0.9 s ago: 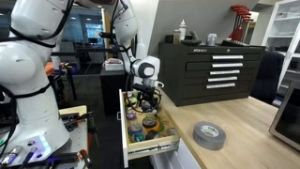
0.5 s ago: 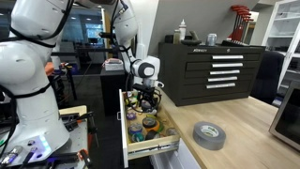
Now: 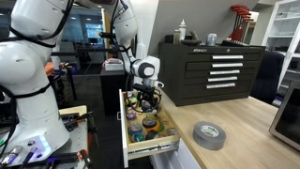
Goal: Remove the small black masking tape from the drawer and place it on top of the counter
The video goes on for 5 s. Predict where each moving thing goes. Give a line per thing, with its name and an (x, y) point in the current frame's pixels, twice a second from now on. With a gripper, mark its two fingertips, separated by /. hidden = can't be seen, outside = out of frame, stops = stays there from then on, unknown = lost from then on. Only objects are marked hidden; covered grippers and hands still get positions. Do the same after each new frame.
small black tape roll: (149, 123) (149, 123) (149, 123) (149, 123) (149, 123) (149, 122) (151, 122) (152, 122) (151, 121) (146, 116) (147, 107)
gripper: (151, 111)/(141, 107) (152, 110)/(142, 106) (151, 115)/(141, 110) (150, 116)/(140, 111) (148, 118)/(139, 113) (146, 122)/(138, 117) (146, 121)/(143, 119) (148, 120)/(146, 119) (148, 120)/(147, 119) (142, 115)/(141, 114) (143, 106)/(142, 106)

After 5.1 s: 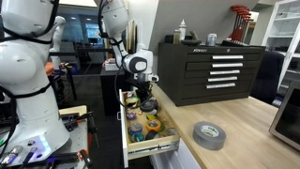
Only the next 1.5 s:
small black tape roll: (147, 106) (160, 102) (176, 104) (185, 110)
gripper: (143, 105)/(142, 105) (157, 101)/(155, 100) (174, 103)/(172, 103) (182, 108)/(179, 107)

